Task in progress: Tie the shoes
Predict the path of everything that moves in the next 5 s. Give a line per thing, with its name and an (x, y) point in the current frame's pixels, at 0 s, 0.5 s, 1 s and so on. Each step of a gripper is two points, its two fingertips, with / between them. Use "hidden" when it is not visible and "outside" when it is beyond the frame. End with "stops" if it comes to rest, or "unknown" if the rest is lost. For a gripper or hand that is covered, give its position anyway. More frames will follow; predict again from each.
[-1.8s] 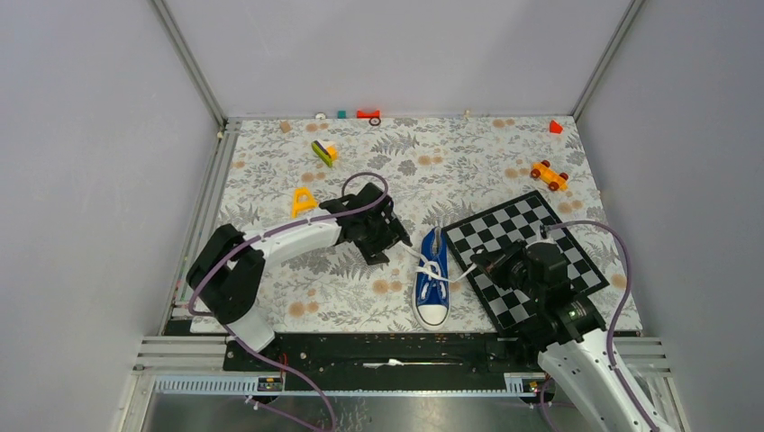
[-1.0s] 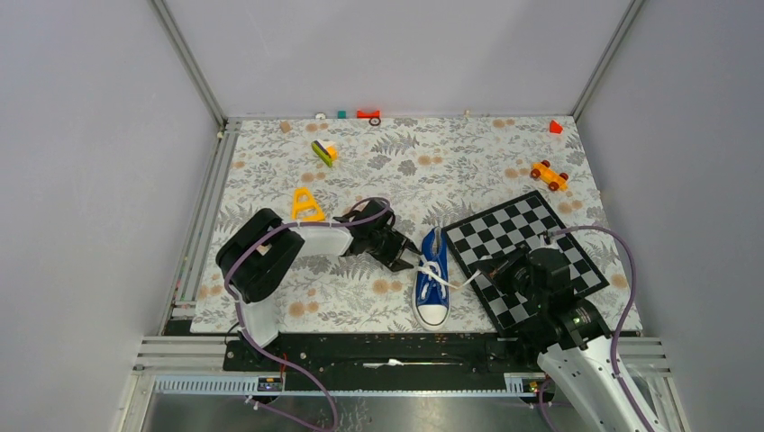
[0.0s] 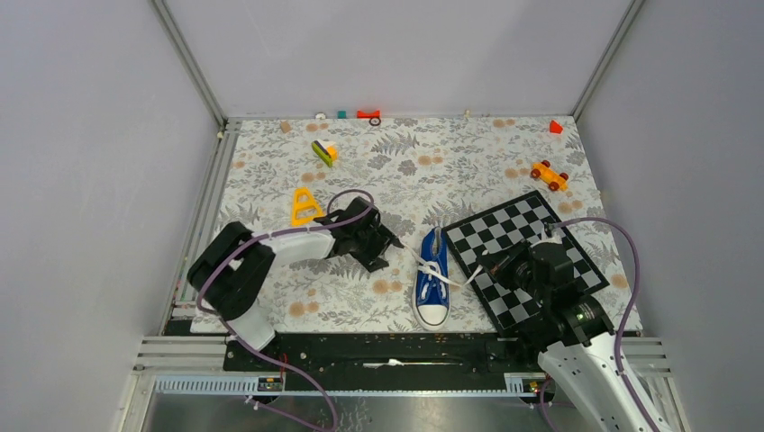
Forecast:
blue canvas sneaker: (432, 279) (432, 279) (432, 279) (432, 279) (432, 279) (432, 279) (432, 279) (432, 279) (429, 277) (423, 270) (418, 264)
white shoelace: (441, 273) (441, 274) (442, 274) (438, 264) (443, 259) (449, 261) (448, 268) (445, 270) (440, 267) (432, 264) (423, 262)
robot's left gripper: (388, 264)/(401, 247) (410, 268)/(418, 254) (420, 254)/(420, 254) (392, 246)/(392, 246) (380, 246)/(380, 246) (379, 252)/(379, 252) (368, 259)/(368, 259) (363, 266)/(363, 266) (353, 237)/(353, 237) (337, 237)/(337, 237) (361, 269)/(361, 269)
robot's right gripper: (478, 258)/(478, 258) (478, 257)/(478, 257) (479, 259)/(479, 259) (488, 251)/(488, 251) (520, 226)/(520, 226) (539, 243)/(539, 243) (547, 261)/(547, 261) (551, 267)/(551, 267) (555, 265)/(555, 265) (533, 255)/(533, 255) (491, 245)/(491, 245)

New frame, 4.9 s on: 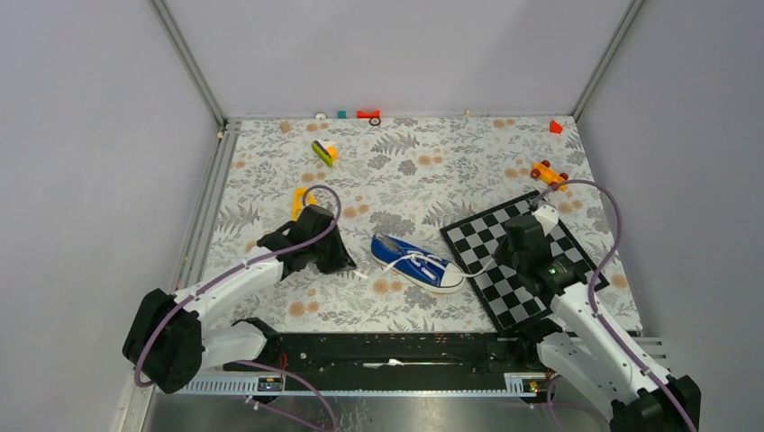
robot's left gripper: (355, 266)/(355, 266) (383, 265)/(383, 265) (385, 226)/(385, 226) (352, 246)/(352, 246) (332, 267)/(332, 267) (332, 258)/(332, 258) (336, 250)/(336, 250) (359, 251)/(359, 251) (333, 255)/(355, 237) (381, 278)/(397, 256) (390, 267)/(390, 266)
robot's right gripper: (499, 246)/(499, 246) (444, 248)/(444, 248) (443, 275)/(443, 275) (495, 246)/(495, 246) (523, 237)/(523, 237) (535, 244)/(535, 244) (531, 241)/(531, 241) (510, 229)/(532, 244) (463, 253)/(476, 265) (445, 260)/(456, 277) (445, 258)/(449, 267)

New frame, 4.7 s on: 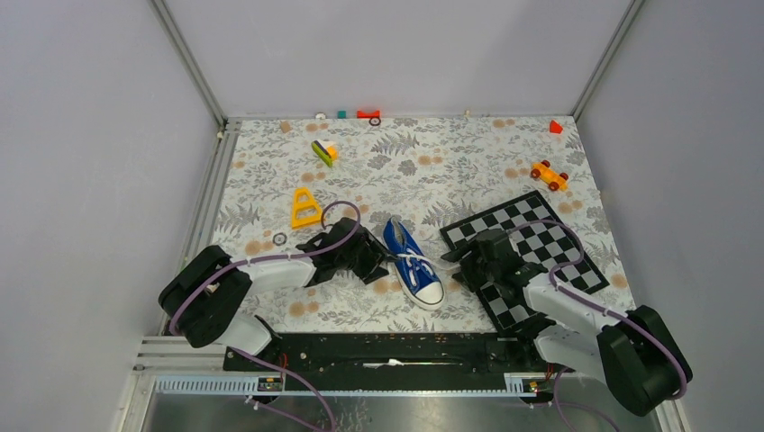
robot's left gripper: (388, 272)/(398, 259) (388, 265)/(388, 265) (384, 262)/(384, 262) (388, 259)/(388, 259) (386, 255)/(386, 255) (389, 263)/(389, 263) (381, 256)/(381, 256) (382, 255)/(382, 255) (385, 253)/(385, 253) (385, 252)/(385, 252) (391, 247)/(391, 247)
robot's right gripper: (443, 256)/(453, 274) (451, 260)/(451, 260) (463, 248)/(463, 248) (463, 249)/(463, 249) (473, 239)/(473, 239) (470, 245)/(470, 245) (473, 248)/(473, 248) (473, 255)/(473, 255) (472, 262)/(472, 262) (445, 250)/(458, 247) (404, 256)/(412, 243)

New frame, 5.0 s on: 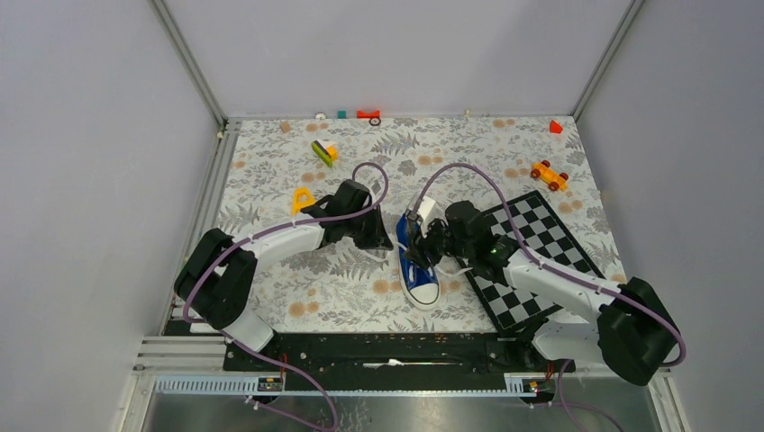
robot's left gripper: (391, 246)/(391, 246) (397, 240)/(397, 240) (396, 239)/(396, 239) (395, 241)/(395, 241) (404, 240)/(405, 240) (386, 242)/(396, 242) (397, 247)/(409, 251) (407, 244)/(407, 244) stops
robot's right gripper: (403, 255)/(410, 242) (396, 247)/(404, 234) (399, 241)/(406, 231) (400, 238)/(402, 236) (411, 236)/(411, 236) (418, 237)/(418, 237) (419, 240)/(419, 240) (419, 240)/(419, 240) (414, 238)/(417, 236) (412, 233)/(425, 226) (408, 236)/(421, 232)

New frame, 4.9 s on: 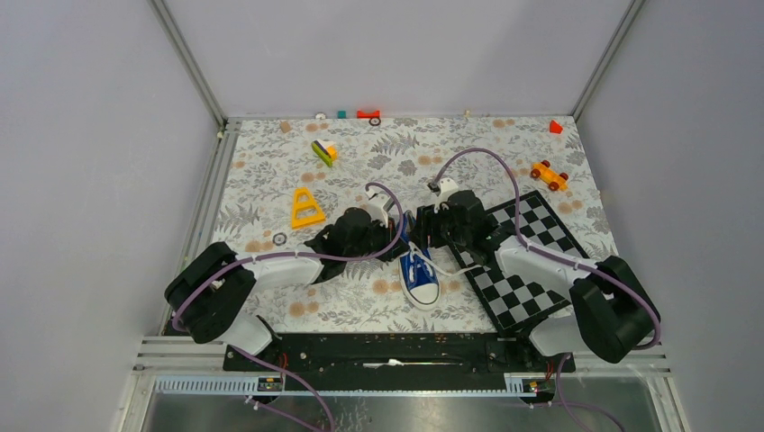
robot's left gripper: (409, 247)/(409, 247) (409, 247)/(409, 247) (409, 247)/(409, 247) (399, 243)/(404, 246) (407, 252)/(412, 255) (410, 242)/(410, 242) (405, 249)/(408, 250) (411, 254)/(411, 254) (418, 253)/(418, 253) (413, 249)/(416, 250) (391, 246)/(411, 252)

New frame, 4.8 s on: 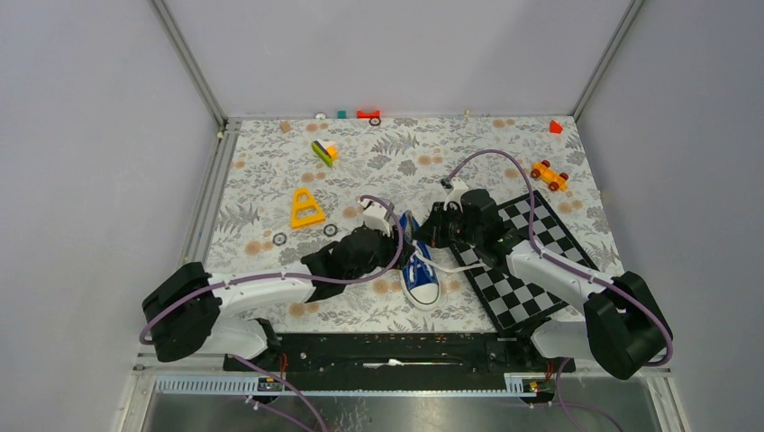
robot's left gripper: (399, 243)/(413, 247) (396, 250)/(408, 254) (410, 252)/(410, 252) (415, 253)/(415, 253) (410, 251)/(418, 254) (401, 246)/(410, 249) (409, 248)/(416, 251) (405, 253)/(413, 257) (409, 246)/(418, 249) stops

